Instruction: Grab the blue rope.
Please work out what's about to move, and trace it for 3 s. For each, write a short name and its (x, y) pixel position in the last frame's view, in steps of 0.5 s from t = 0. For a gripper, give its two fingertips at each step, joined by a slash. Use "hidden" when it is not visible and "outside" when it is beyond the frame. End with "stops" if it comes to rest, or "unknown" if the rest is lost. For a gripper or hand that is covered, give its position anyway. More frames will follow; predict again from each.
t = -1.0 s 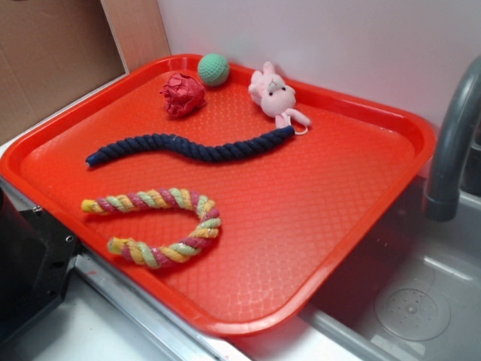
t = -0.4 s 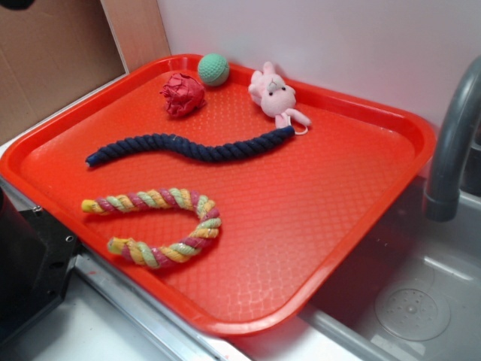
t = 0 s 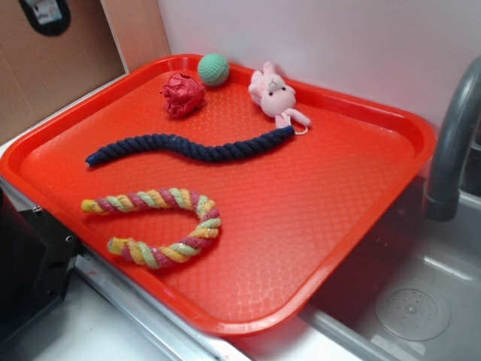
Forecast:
dark blue rope: (190, 149) (190, 149) (190, 149) (190, 149) (190, 151) (196, 145) (189, 120)
robot's right gripper: (59, 3)/(69, 25) (139, 45)/(116, 70) (168, 82)/(144, 116) (189, 114)/(164, 152) (198, 137)/(176, 168) (200, 142)/(188, 159) (181, 119)/(178, 133)

